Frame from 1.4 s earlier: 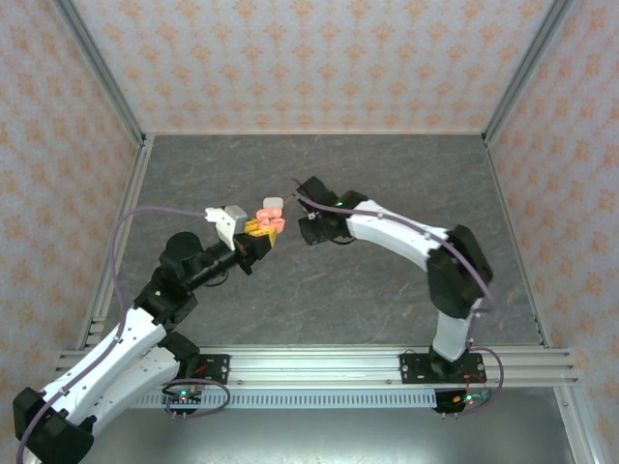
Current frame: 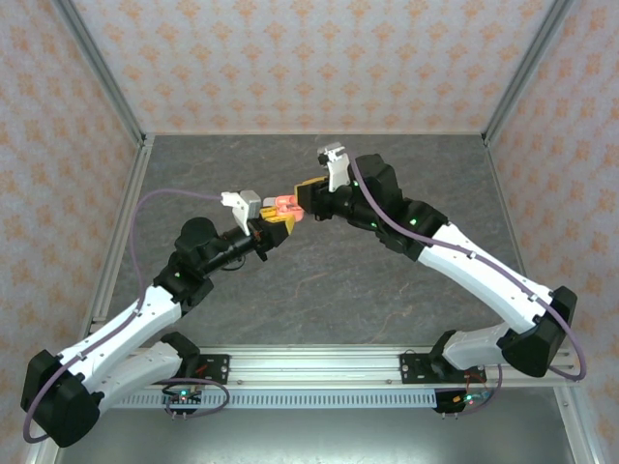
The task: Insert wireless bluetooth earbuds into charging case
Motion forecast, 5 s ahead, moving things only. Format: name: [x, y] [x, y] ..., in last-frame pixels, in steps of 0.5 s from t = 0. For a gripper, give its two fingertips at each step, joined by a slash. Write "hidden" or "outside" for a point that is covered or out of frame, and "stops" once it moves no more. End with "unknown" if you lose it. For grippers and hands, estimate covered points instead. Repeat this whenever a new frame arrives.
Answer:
pink earbud charging case: [289, 208] [289, 207] [289, 206] [288, 205] [288, 203] [291, 205] [295, 208] [298, 211] [301, 222] [309, 239] [314, 243]
robot's left gripper: [290, 212]/[293, 216] [291, 210]/[294, 214] [290, 209]/[294, 213] [290, 209]/[294, 213] [290, 207]/[293, 211] [292, 208]/[295, 212] [300, 213]/[303, 217] [300, 212]/[303, 216] [300, 213]/[305, 215] [313, 238]/[317, 238] [315, 245]/[319, 245]
robot's right gripper: [296, 191]/[302, 186] [295, 198]/[301, 193] [293, 202]/[300, 197] [291, 206]/[303, 197] [292, 196]/[317, 181] [301, 201]/[324, 184] [290, 209]/[304, 193] [297, 209]/[307, 193] [322, 200]/[347, 183] [333, 204]/[364, 185] [335, 207]/[366, 188]

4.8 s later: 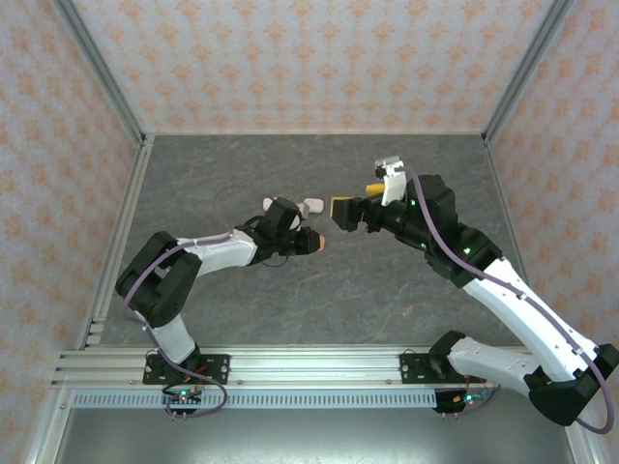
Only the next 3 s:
robot's left gripper: [317, 242]/[322, 241] [308, 244]/[321, 242] [279, 221]/[300, 219] [198, 206]/[234, 201] [181, 211]/[219, 208] [180, 223]/[215, 219] [185, 214]/[219, 210]
robot's right gripper: [333, 205]/[365, 186] [336, 207]/[368, 188] [364, 203]/[403, 191] [419, 219]/[456, 221] [419, 217]/[454, 219] stops

